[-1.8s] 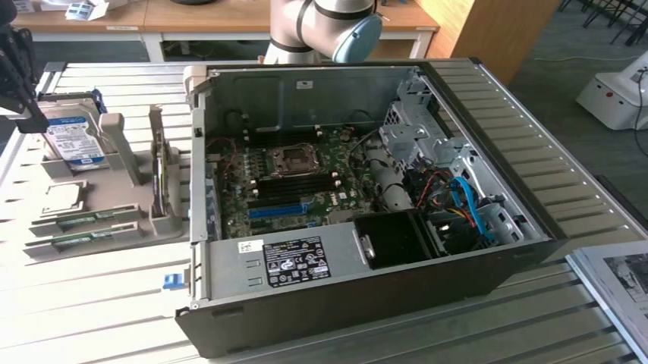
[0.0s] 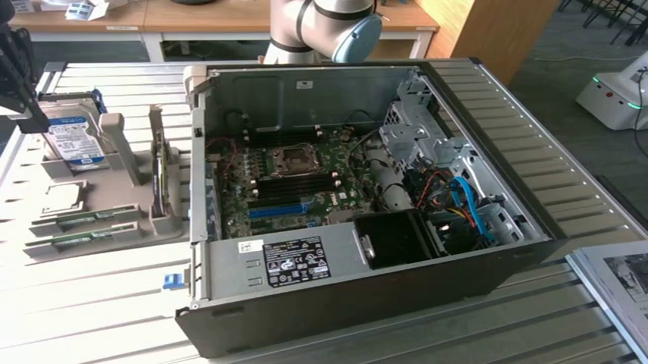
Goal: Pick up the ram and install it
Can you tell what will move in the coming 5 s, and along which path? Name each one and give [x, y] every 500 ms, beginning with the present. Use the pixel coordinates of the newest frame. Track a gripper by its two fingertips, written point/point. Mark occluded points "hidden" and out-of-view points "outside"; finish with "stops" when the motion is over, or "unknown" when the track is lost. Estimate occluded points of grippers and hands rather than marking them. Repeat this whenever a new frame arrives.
black robot gripper: [34, 131]/[36, 124] [35, 131]/[37, 124] [36, 131]/[38, 124] [37, 131]/[39, 125] [38, 132]/[40, 126] [38, 133]/[40, 127] [39, 135]/[41, 128] [40, 136]/[42, 129] [41, 137]/[43, 130] stops

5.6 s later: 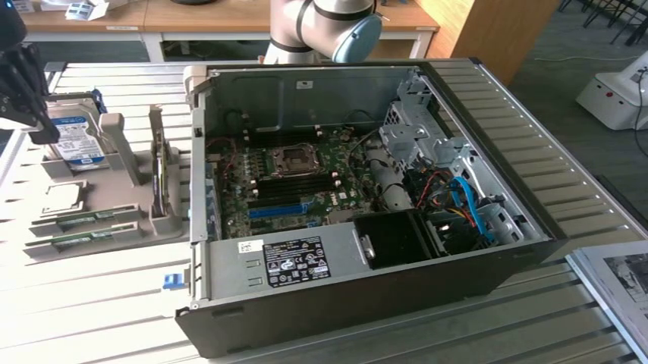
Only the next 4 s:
black robot gripper: [46, 143]/[47, 135] [47, 145]/[48, 138] [49, 147]/[50, 140] [51, 150]/[52, 143] [52, 152]/[53, 145] [54, 154]/[55, 147] stops

